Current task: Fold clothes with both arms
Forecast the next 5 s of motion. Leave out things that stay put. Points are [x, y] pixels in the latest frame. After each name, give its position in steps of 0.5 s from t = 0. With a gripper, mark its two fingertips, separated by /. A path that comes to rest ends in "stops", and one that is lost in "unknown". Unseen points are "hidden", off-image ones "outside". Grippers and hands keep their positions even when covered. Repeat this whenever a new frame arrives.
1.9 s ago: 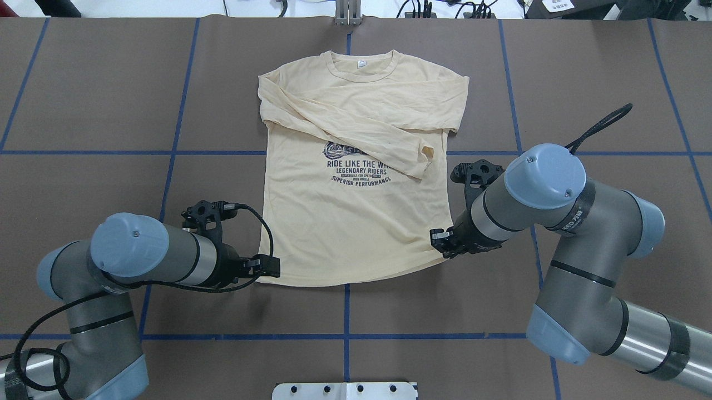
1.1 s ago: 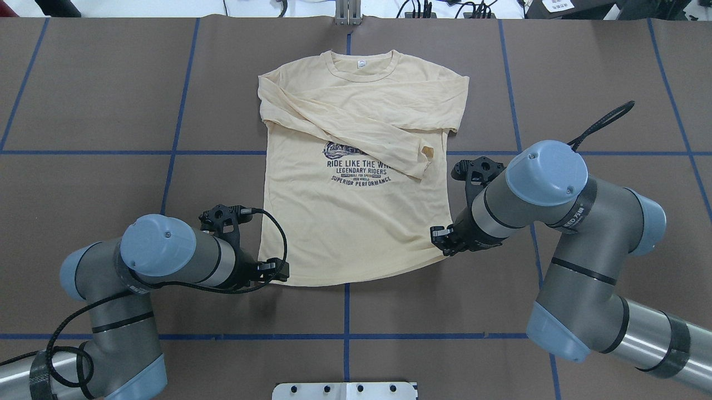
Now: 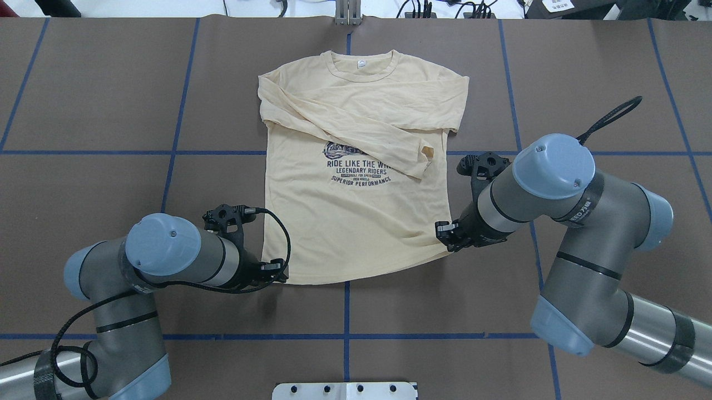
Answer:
cream long-sleeve shirt: [359, 166] [359, 166] [359, 166] [359, 166] [359, 165] [359, 165] [361, 185] [361, 197] [360, 193] [360, 186] [363, 164]
robot's left gripper: [259, 280]/[284, 277] [256, 278]/[281, 274] [259, 275]/[280, 273] [263, 274]/[279, 272] [267, 268]/[271, 268] [269, 261]/[270, 261] [268, 271]/[269, 270] [270, 322]/[271, 322] [273, 328]/[274, 328] [266, 247]/[267, 247] [262, 143]/[263, 143]
robot's right gripper: [450, 247]/[451, 247] [449, 246]/[451, 246] [449, 246]/[451, 246] [449, 246]/[450, 246] [448, 246]/[450, 246] [448, 246]/[450, 246] [451, 256]/[452, 257] [460, 319]/[461, 319] [445, 306]/[447, 306] [436, 215]/[437, 215] [452, 144]/[454, 144]

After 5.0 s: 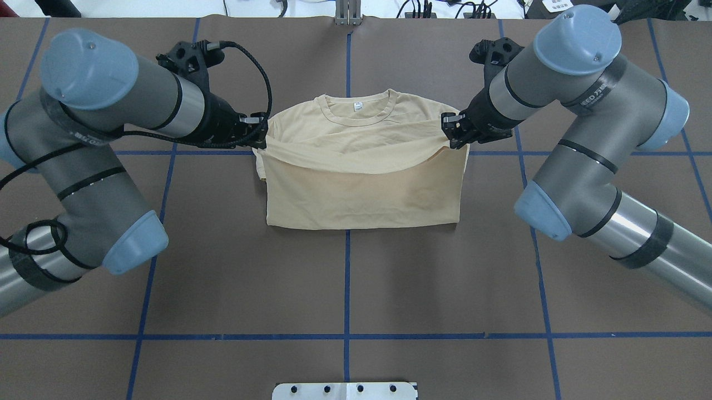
cream long-sleeve shirt: [363, 164] [362, 153] stops
robot's left gripper: [262, 145]/[263, 145] [259, 107]/[260, 107] [268, 104]/[269, 104] [279, 103]/[280, 103] [276, 107]/[276, 107] [272, 111]/[273, 111] [273, 111]/[274, 111] [276, 106]/[283, 105] [251, 97]/[286, 88] [245, 89]/[283, 79] [245, 88]/[284, 77]
robot's right gripper: [452, 145]/[453, 146] [446, 100]/[447, 100] [435, 88]/[436, 88] [430, 97]/[431, 97] [435, 104]/[436, 104] [441, 106]/[442, 106] [440, 105]/[441, 105] [437, 103]/[439, 103] [421, 104]/[451, 107] [423, 148]/[459, 156] [427, 176]/[463, 185]

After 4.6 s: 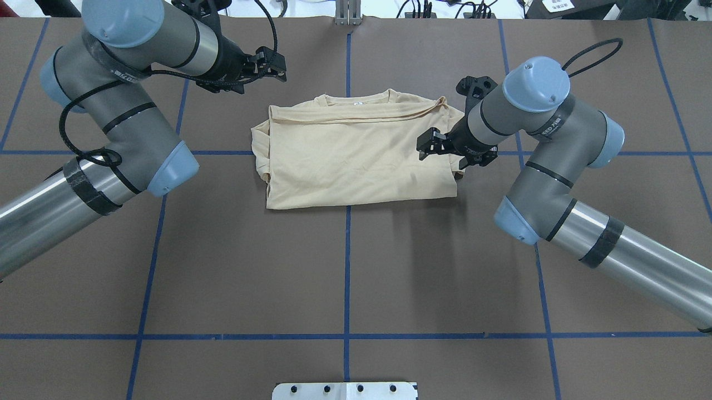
cream long-sleeve shirt: [362, 150] [362, 150] [362, 150] [360, 151] [359, 152] [355, 164] [355, 200] [353, 247] [355, 251] stops
robot's left gripper: [245, 89]/[283, 78] [245, 88]/[284, 77] [241, 90]/[280, 80] [239, 91]/[277, 81] [239, 92]/[277, 81] [238, 92]/[276, 82] [236, 90]/[274, 80] [227, 90]/[266, 81] [222, 96]/[260, 89] [236, 149]/[273, 140] [256, 199]/[292, 188]
robot's right gripper: [422, 155]/[459, 163] [427, 177]/[464, 186] [426, 181]/[460, 189] [430, 187]/[448, 191] [434, 193]/[436, 193] [422, 216]/[423, 217] [390, 276]/[391, 276] [350, 330]/[351, 331] [339, 295]/[362, 302] [371, 187]/[413, 200] [390, 162]/[431, 175]

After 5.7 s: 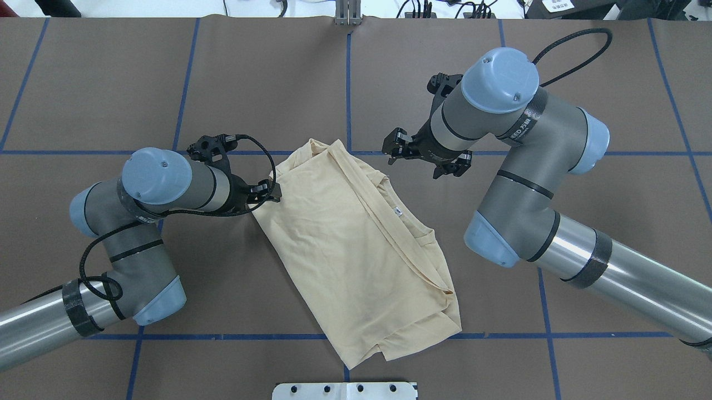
cream long-sleeve shirt: [356, 252] [356, 252] [357, 252] [356, 250] [353, 243] [350, 235] [341, 218] [330, 198] [327, 193] stops
robot's left gripper: [246, 207]/[277, 198] [248, 206]/[273, 199] [255, 205]/[271, 201] [264, 200]/[264, 200] [265, 185]/[265, 185] [276, 158]/[277, 158] [289, 125]/[289, 125] [288, 107]/[288, 107] [267, 98]/[276, 94] [204, 89]/[239, 78] [191, 93]/[226, 81]
robot's right gripper: [392, 161]/[433, 174] [393, 162]/[433, 174] [395, 159]/[436, 172] [397, 158]/[438, 170] [398, 158]/[439, 171] [400, 160]/[440, 173] [398, 164]/[439, 176] [397, 167]/[437, 178] [392, 175]/[432, 185] [376, 185]/[417, 192] [358, 230]/[400, 227]

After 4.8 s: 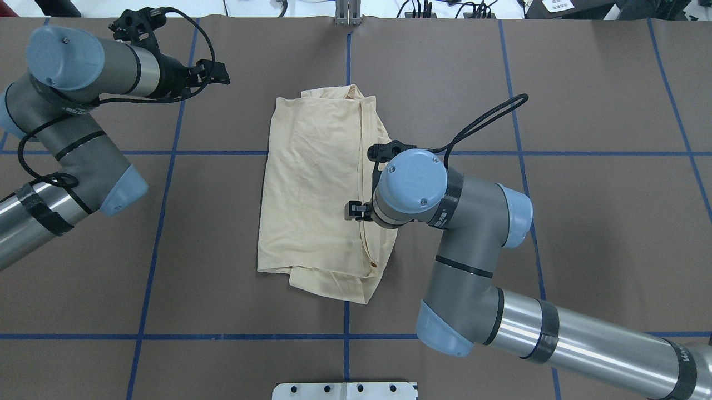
robot's right gripper: [361, 216]/[403, 217] [363, 246]/[404, 240] [367, 251]/[408, 244] [365, 253]/[405, 243] [363, 256]/[403, 246] [365, 259]/[405, 249] [373, 252]/[413, 243] [384, 243]/[425, 235] [391, 240]/[431, 232] [386, 226]/[427, 218] [364, 206]/[403, 197]

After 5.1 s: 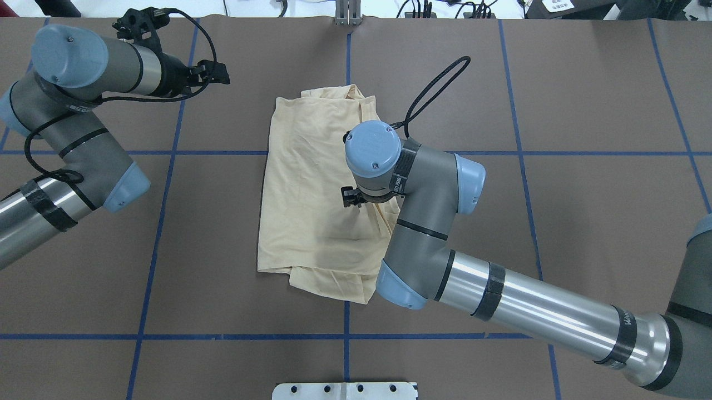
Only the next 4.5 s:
robot's right gripper: [361, 203]/[400, 194] [366, 194]/[404, 185] [376, 189]/[414, 181] [399, 185]/[437, 177] [398, 176]/[437, 167] [372, 152]/[409, 142] [370, 150]/[405, 140] [375, 150]/[411, 140] [390, 144]/[426, 134] [413, 133]/[449, 124]

